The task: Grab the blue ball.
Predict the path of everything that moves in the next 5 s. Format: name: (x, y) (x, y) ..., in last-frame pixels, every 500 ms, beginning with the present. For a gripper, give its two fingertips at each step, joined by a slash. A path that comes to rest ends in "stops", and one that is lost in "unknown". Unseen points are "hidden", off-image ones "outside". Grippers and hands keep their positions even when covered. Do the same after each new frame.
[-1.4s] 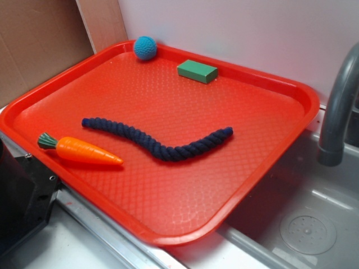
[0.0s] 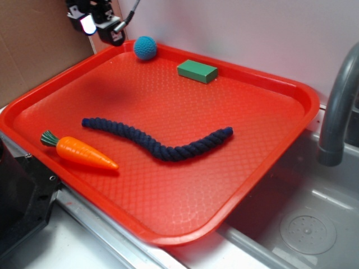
blue crocheted ball: (145, 48) (145, 48) (145, 48) (145, 48) (145, 48) (145, 48) (144, 49) (142, 50) (135, 45) hidden hidden
robot's right gripper: (90, 33)/(113, 42) (118, 32)/(142, 38) (126, 34)/(150, 40) (127, 34)/(150, 39) (129, 39)/(153, 46) (130, 50)/(147, 56) (133, 53)/(141, 56) (133, 55)/(139, 57) (131, 52)/(137, 55) (101, 14)/(108, 16) outside

